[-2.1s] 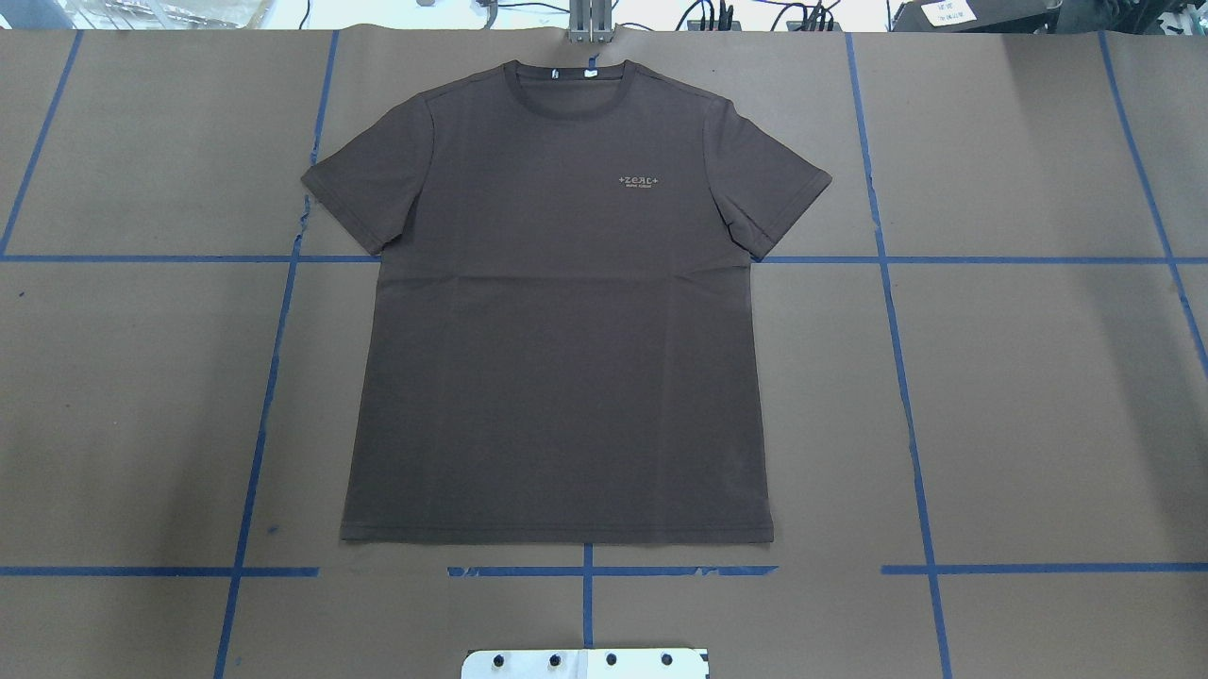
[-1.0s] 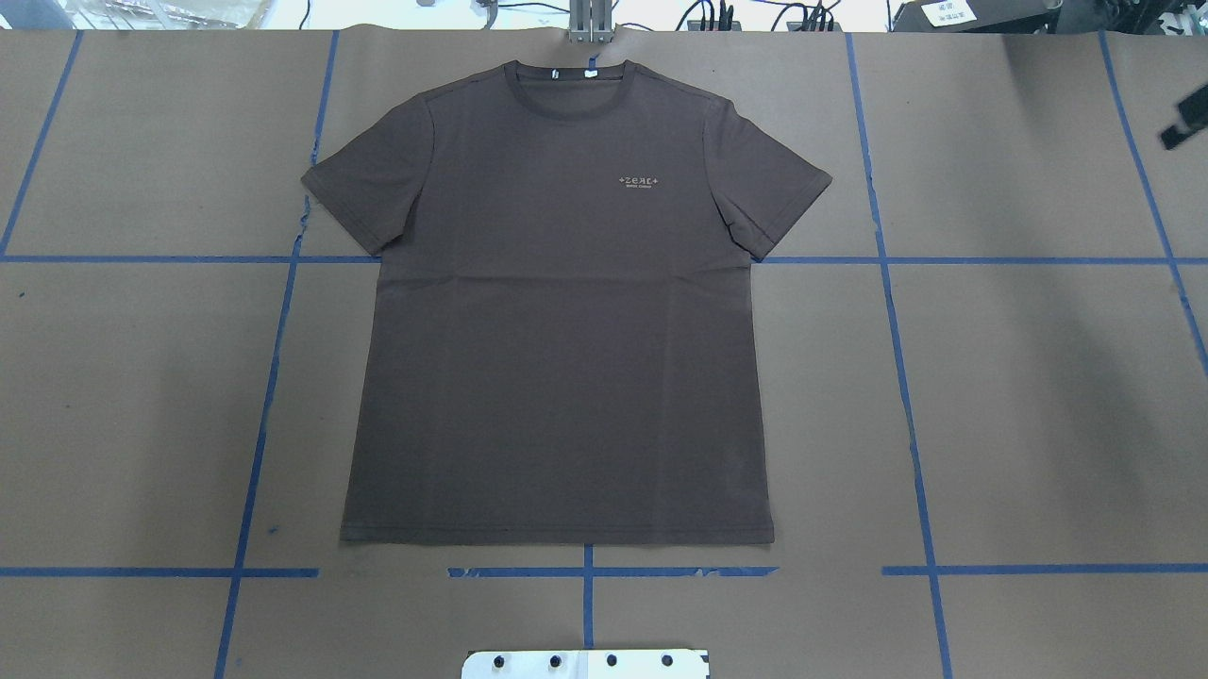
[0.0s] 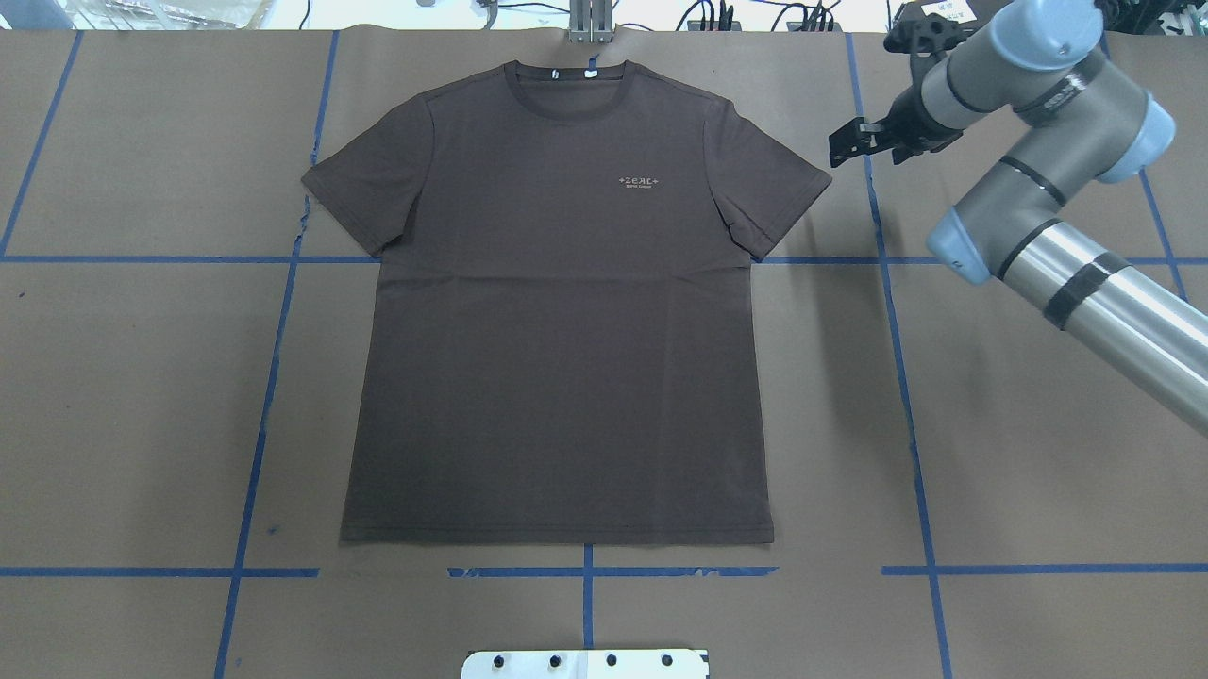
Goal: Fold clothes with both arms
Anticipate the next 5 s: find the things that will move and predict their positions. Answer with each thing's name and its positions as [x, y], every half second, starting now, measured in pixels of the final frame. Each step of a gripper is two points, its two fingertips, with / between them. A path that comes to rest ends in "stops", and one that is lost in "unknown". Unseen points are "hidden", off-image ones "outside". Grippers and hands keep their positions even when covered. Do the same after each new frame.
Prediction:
robot's left gripper: outside outside outside outside outside outside outside outside outside outside/[41, 92] [161, 121]/[229, 120]
robot's right gripper: [831, 163]/[889, 160] [799, 170]/[856, 166] [795, 183]/[848, 179] [799, 183]/[833, 180] [798, 168]/[799, 168] [737, 135]/[738, 135] [679, 150]/[680, 150] [651, 141]/[652, 141] [630, 142]/[658, 139] [635, 149]/[701, 146] [751, 166]/[824, 164]

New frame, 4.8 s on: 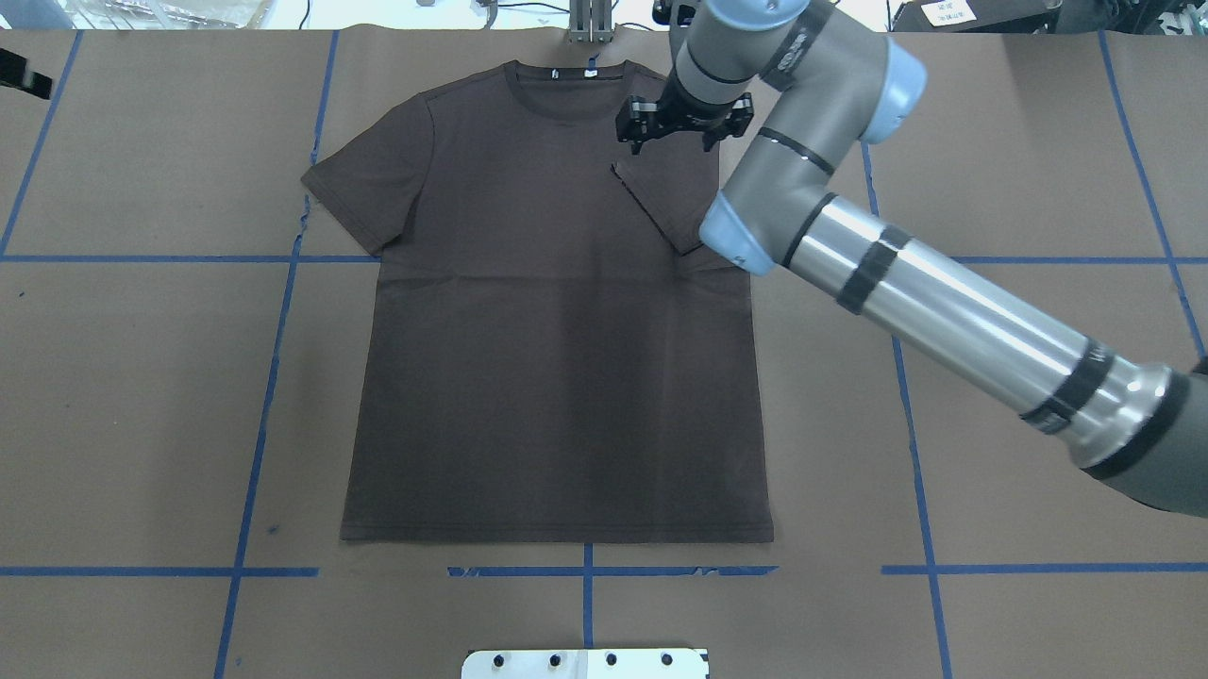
robot's left gripper: [79, 103]/[149, 109] [222, 132]/[285, 128] [272, 148]/[332, 143] [286, 164]/[346, 161] [283, 169]/[342, 165] [297, 167]/[337, 164] [321, 163]/[324, 163] [356, 148]/[357, 148] [460, 139]/[461, 138] [510, 144]/[511, 143] [518, 145]/[533, 138]
robot's right gripper: [693, 158]/[764, 158] [807, 171]/[882, 166] [814, 185]/[888, 179] [803, 194]/[876, 187] [799, 193]/[872, 186] [798, 194]/[872, 187] [799, 194]/[872, 187] stops

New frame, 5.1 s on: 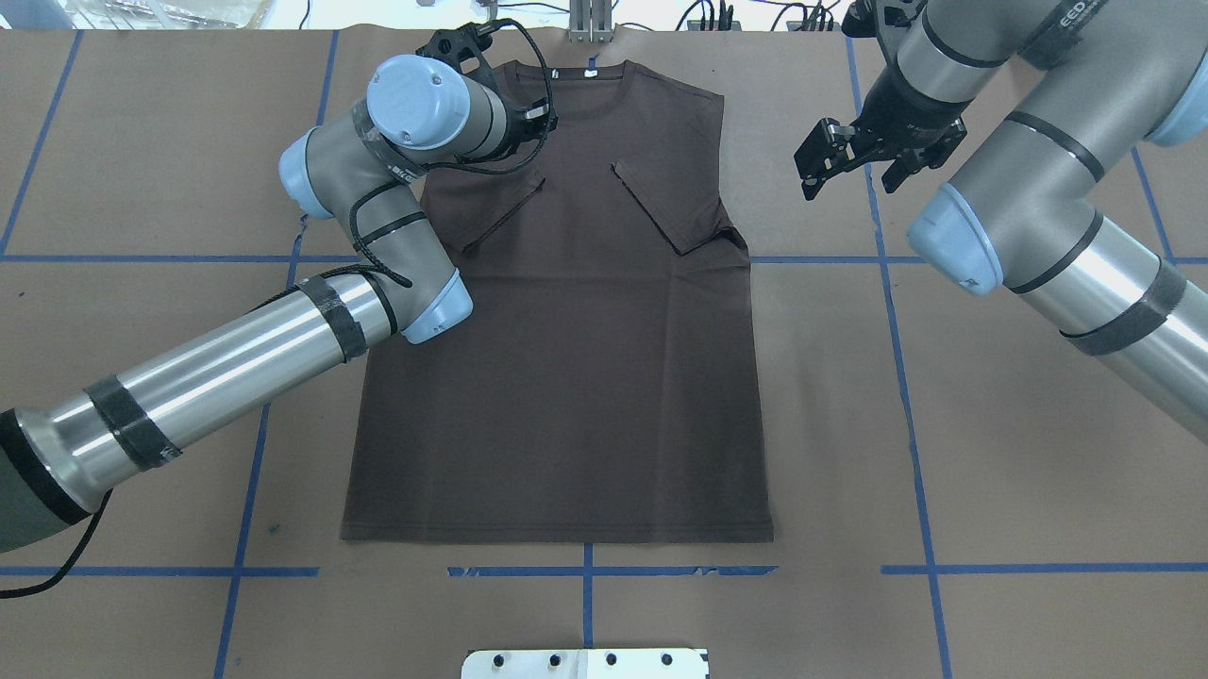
robot's left gripper: [516, 146]/[538, 136] [455, 201]/[518, 180] [332, 260]/[406, 247] [292, 280]/[367, 268] [292, 279]/[368, 266] [293, 279]/[369, 266] [292, 279]/[369, 267] [293, 280]/[370, 267] [294, 280]/[371, 268] [293, 284]/[369, 271] [262, 345]/[337, 324]
robot's right gripper: [808, 195]/[882, 189] [803, 236]/[876, 235] [755, 401]/[827, 413] [722, 525]/[796, 540] [727, 534]/[799, 549] [734, 515]/[804, 531] [732, 521]/[800, 536] [733, 526]/[794, 539] [754, 533]/[768, 536] [761, 530]/[762, 530] [764, 511]/[766, 511]

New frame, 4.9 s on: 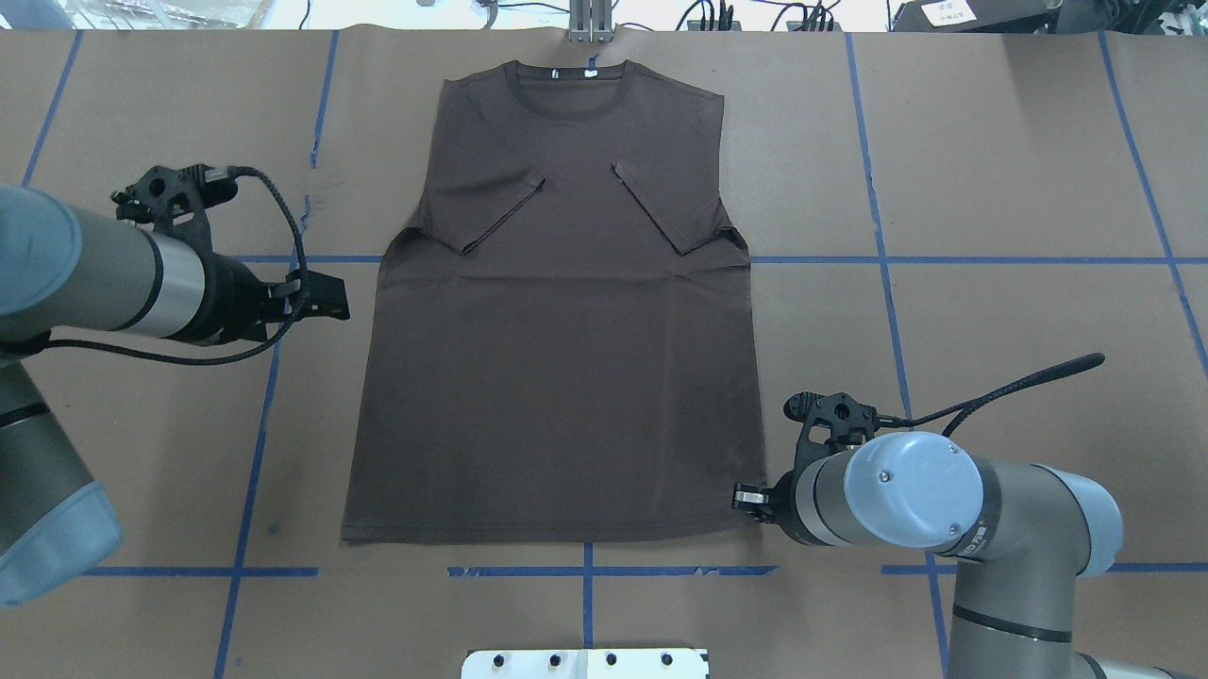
dark brown T-shirt: [564, 313] [564, 313] [564, 313] [564, 313] [564, 313] [564, 313] [564, 313] [564, 313] [564, 322] [569, 333] [576, 343]
robot's left gripper: [268, 331]/[344, 311] [269, 430]/[341, 400] [308, 494]/[375, 460] [319, 529]/[385, 497] [319, 536]/[381, 505] [329, 533]/[371, 512] [345, 527]/[363, 518] [358, 522]/[360, 521] [354, 529]/[356, 528] [350, 615]/[353, 614] [347, 636]/[349, 634]
robot's right gripper: [763, 513]/[765, 514] [764, 505]/[766, 505] [758, 501]/[760, 501] [754, 499]/[755, 500] [753, 499]/[755, 499] [754, 497]/[756, 498] [754, 496]/[756, 497] [755, 496]/[757, 496] [758, 503]/[760, 503] [818, 574]/[820, 574] [855, 589]/[857, 589]

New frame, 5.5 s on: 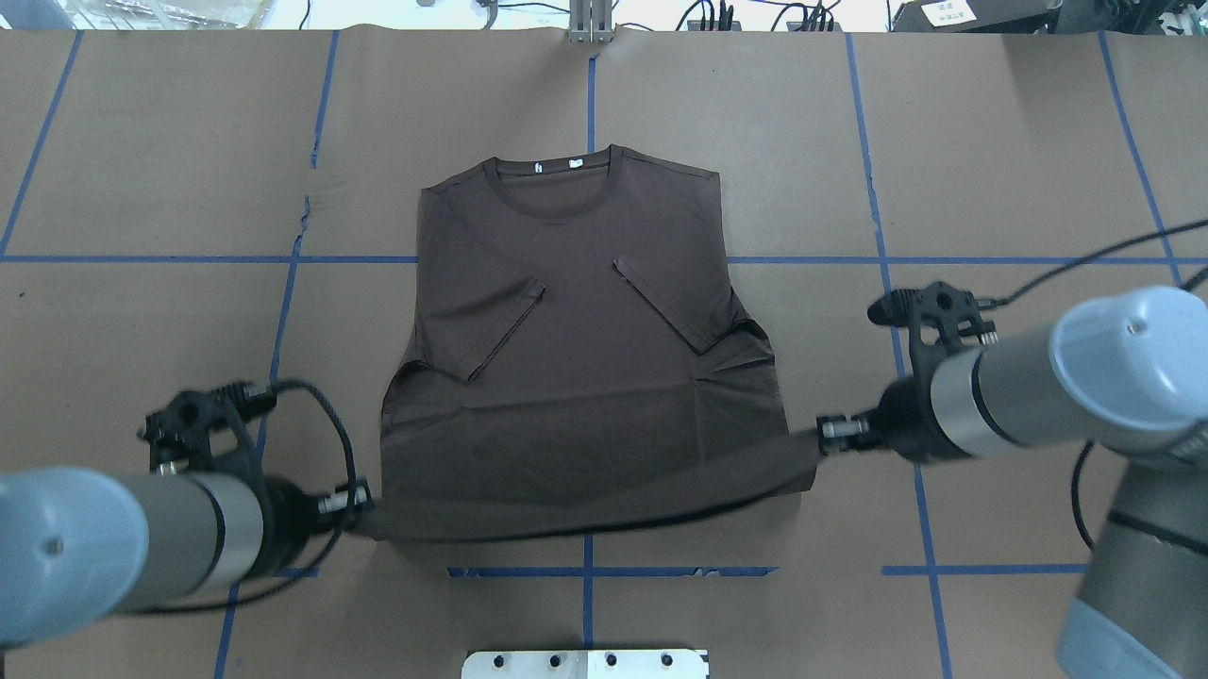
dark brown T-shirt: [581, 353] [576, 315] [574, 294] [572, 276] stops
robot's left gripper: [348, 517]/[350, 516] [352, 342]/[354, 341] [351, 251]/[353, 250] [360, 201]/[362, 200] [364, 179]/[365, 178] [371, 173]/[372, 173] [368, 173]/[389, 165] [354, 177]/[417, 153] [359, 173]/[426, 147] stops
robot's right gripper: [824, 443]/[825, 443] [776, 271]/[778, 271] [762, 180]/[764, 180] [737, 143]/[738, 143] [740, 144]/[741, 144] [735, 140]/[737, 140] [724, 144]/[736, 145] [720, 168]/[779, 174] [730, 277]/[794, 284] [718, 318]/[781, 322] [729, 325]/[773, 327]

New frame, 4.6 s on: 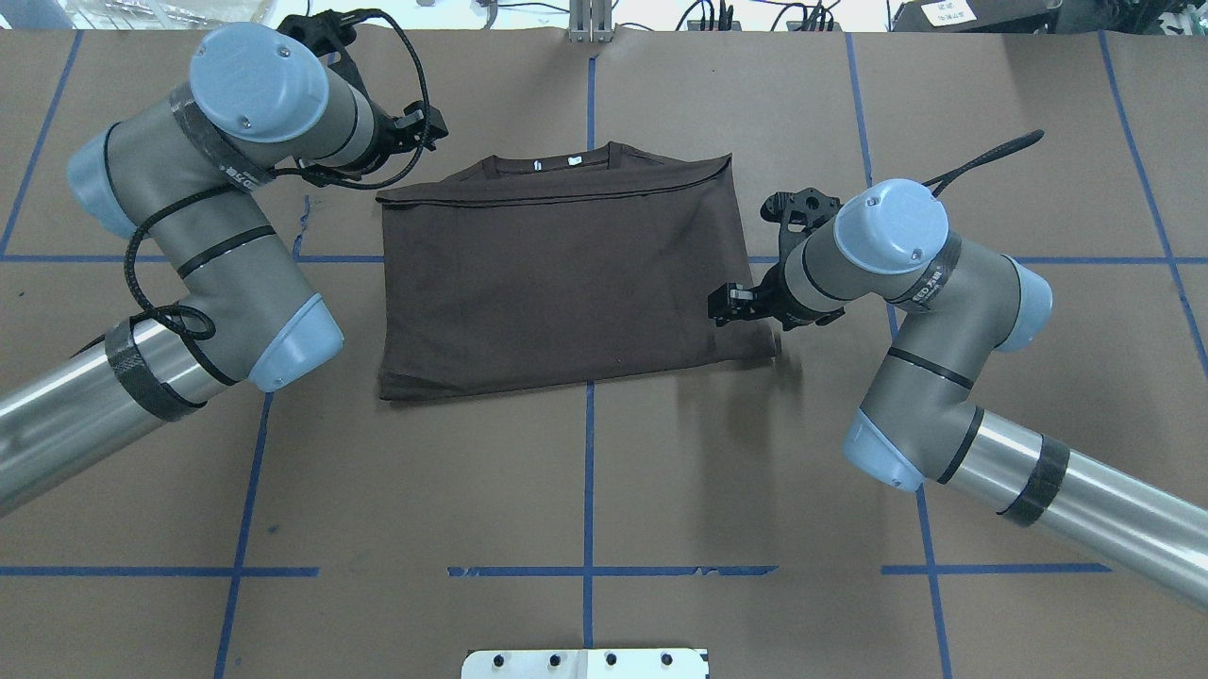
dark brown T-shirt: [572, 277] [572, 277] [578, 280] [643, 337] [687, 413] [698, 445] stops
robot's left gripper: [360, 171]/[428, 144] [360, 170]/[429, 142] [361, 169]/[430, 141] [363, 167]/[432, 139] [369, 176]/[440, 147] [393, 255]/[463, 226] [461, 434]/[519, 395] [465, 454]/[514, 418] [460, 442]/[503, 410] [477, 425]/[483, 421] [469, 398]/[471, 396]
robot's right gripper: [720, 320]/[781, 324] [735, 327]/[767, 329] [759, 333]/[760, 333] [822, 444]/[823, 444] [833, 615]/[835, 615] [779, 565]/[827, 565] [762, 410]/[836, 425] [765, 380]/[839, 399] stops

